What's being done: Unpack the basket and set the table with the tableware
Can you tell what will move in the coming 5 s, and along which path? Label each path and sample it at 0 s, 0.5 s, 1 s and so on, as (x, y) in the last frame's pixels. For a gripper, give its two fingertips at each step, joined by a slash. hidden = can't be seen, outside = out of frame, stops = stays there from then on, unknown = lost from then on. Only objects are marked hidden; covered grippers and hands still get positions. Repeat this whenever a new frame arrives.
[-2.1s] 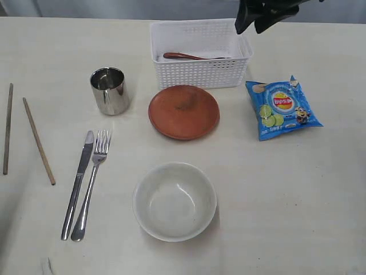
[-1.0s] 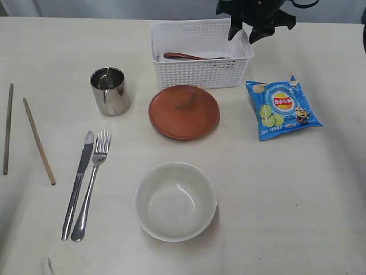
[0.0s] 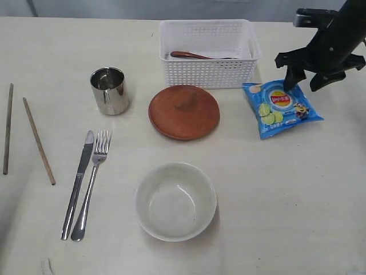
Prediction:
blue chips bag: (281, 107) (280, 105) (280, 105) (280, 105) (284, 96) (252, 90) (193, 96) (186, 104) (180, 105) (178, 106) (177, 108)
robot's right gripper: (285, 92)/(311, 92) (293, 104)/(293, 104) (253, 109)/(286, 108) (254, 119)/(276, 110) (274, 105)/(275, 105) (211, 90)/(211, 90) (181, 100)/(181, 100) (162, 106)/(162, 106) (164, 107)/(171, 104) (184, 68)/(206, 61) (252, 29)/(278, 34)

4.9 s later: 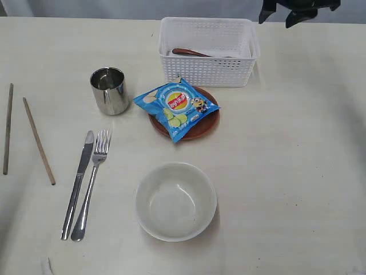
white plastic basket: (209, 52) (224, 51) (278, 59) (306, 76) (309, 98) (312, 120) (313, 128) (313, 128) (312, 124) stops
dark red wooden spoon: (206, 56) (220, 56) (272, 64) (299, 81) (302, 101) (305, 122) (306, 130) (306, 130) (305, 126) (307, 117) (261, 70)
robot's right gripper: (258, 24)/(284, 28) (258, 49)/(259, 49) (329, 53)/(331, 53) outside (363, 130)/outside (319, 75)/(345, 69) (280, 120)/(288, 108) (284, 129)/(291, 113) (282, 137)/(288, 120) (287, 129)/(289, 124) (263, 53)/(267, 46)

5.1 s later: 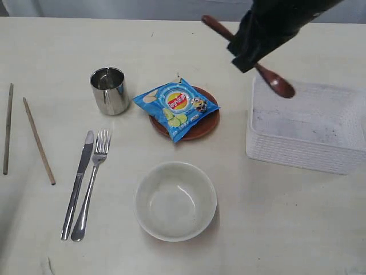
white plastic basket: (309, 124) (309, 124) (309, 124) (309, 124) (309, 124) (296, 86) (283, 47) (235, 22) (172, 29) (169, 41) (169, 41)
dark red wooden spoon: (250, 59) (188, 130) (148, 183) (152, 194) stops
robot's right gripper: (227, 55)/(231, 49) (138, 161)/(141, 153) (128, 180)/(135, 161) (135, 134)/(156, 106) (354, 75)/outside (350, 126)/outside (359, 96)/(360, 96) (269, 1)/(269, 1) (210, 33)/(211, 33) (202, 27)/(221, 32) outside

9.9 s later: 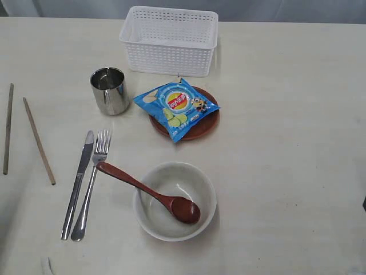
light wooden chopstick: (39, 142) (39, 142) (39, 142) (39, 142) (39, 142) (39, 142) (39, 142) (39, 142) (39, 142) (37, 140) (41, 129)
robot's left gripper: outside outside outside outside outside outside outside (16, 139)/(35, 132) (24, 145)/(42, 137) (33, 140)/(36, 139) (32, 121)/(35, 120)

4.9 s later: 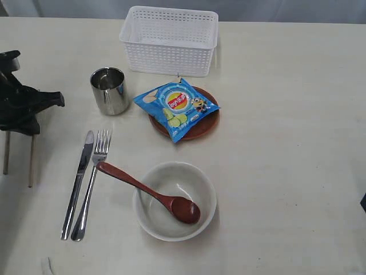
light wooden chopstick: (34, 139) (69, 125) (122, 154) (151, 181) (151, 195) (156, 190) stops
robot's left gripper: (31, 134)/(34, 134) (67, 108)/(70, 108) (130, 144)/(133, 144) (162, 172)/(165, 172) (159, 186)/(162, 187) (165, 179)/(168, 180) (161, 175)/(174, 179) (170, 158)/(187, 163) (3, 89)/(25, 89) outside/(1, 134) (1, 148)/(19, 146)

